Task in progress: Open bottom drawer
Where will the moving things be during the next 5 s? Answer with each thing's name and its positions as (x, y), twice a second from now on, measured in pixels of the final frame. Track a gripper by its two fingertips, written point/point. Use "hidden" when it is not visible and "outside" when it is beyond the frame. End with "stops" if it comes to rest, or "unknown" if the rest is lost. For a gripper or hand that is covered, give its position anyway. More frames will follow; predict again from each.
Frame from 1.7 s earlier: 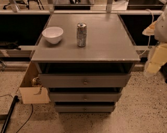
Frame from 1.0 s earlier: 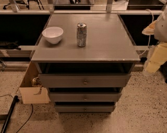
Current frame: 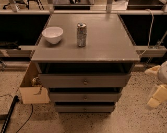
robot gripper with yellow fingers: (149, 107)/(145, 72) (142, 107)/(144, 76) (135, 107)/(142, 79) (128, 105)/(138, 82) (124, 111)/(135, 89) (119, 118)/(132, 98) (114, 122)/(128, 105) (112, 123)/(126, 107) (105, 125)/(118, 108) (98, 126)/(111, 110) (96, 124)/(108, 109)

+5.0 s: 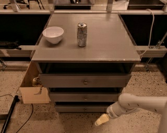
robot gripper with yellow fingers: (96, 124)/(108, 109) (95, 125)/(107, 110) (93, 125)/(105, 110) (91, 125)/(103, 111) (89, 125)/(101, 111) (89, 125)/(100, 112) (88, 125)/(99, 112) (89, 124)/(100, 111) (91, 121)/(102, 110) (93, 119)/(104, 109) (93, 119)/(105, 109)

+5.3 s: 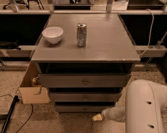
robot gripper with yellow fingers: (93, 119)/(106, 108) (92, 120)/(107, 108) (92, 120)/(108, 109) (92, 121)/(108, 109) (91, 119)/(107, 108) (91, 117)/(107, 108) (92, 114)/(108, 105) (90, 114)/(105, 104) (89, 114)/(105, 103) (88, 113)/(104, 102) (88, 112)/(102, 102)

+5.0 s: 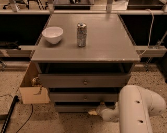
robot gripper with yellow fingers: (88, 112)/(102, 102) (89, 112)/(102, 102) (89, 112)/(103, 102) (90, 111)/(103, 102) (90, 111)/(103, 102) (90, 110)/(100, 103) (91, 109)/(96, 106) (91, 109)/(96, 106) (92, 110)/(97, 105) (92, 111)/(98, 105) (92, 112)/(98, 105)

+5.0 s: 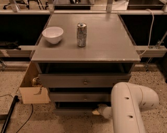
robot gripper with yellow fingers: (92, 112)/(98, 105) (92, 112)/(98, 105) (93, 113)/(98, 106) (93, 113)/(98, 106) (92, 113)/(98, 106) (93, 112)/(103, 104) (92, 114)/(104, 103) (95, 112)/(104, 105) (96, 113)/(103, 106) (99, 117)/(104, 113) (106, 130)/(111, 128)

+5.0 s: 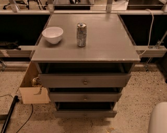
robot gripper with yellow fingers: (106, 130)/(111, 128) (104, 129)/(110, 126) (101, 129)/(110, 122) (96, 129)/(112, 117) (95, 129)/(112, 117) (95, 128)/(111, 114) (96, 126)/(111, 111) (96, 126)/(111, 111) (95, 124)/(111, 109) (94, 122)/(109, 108) (93, 121)/(107, 105)

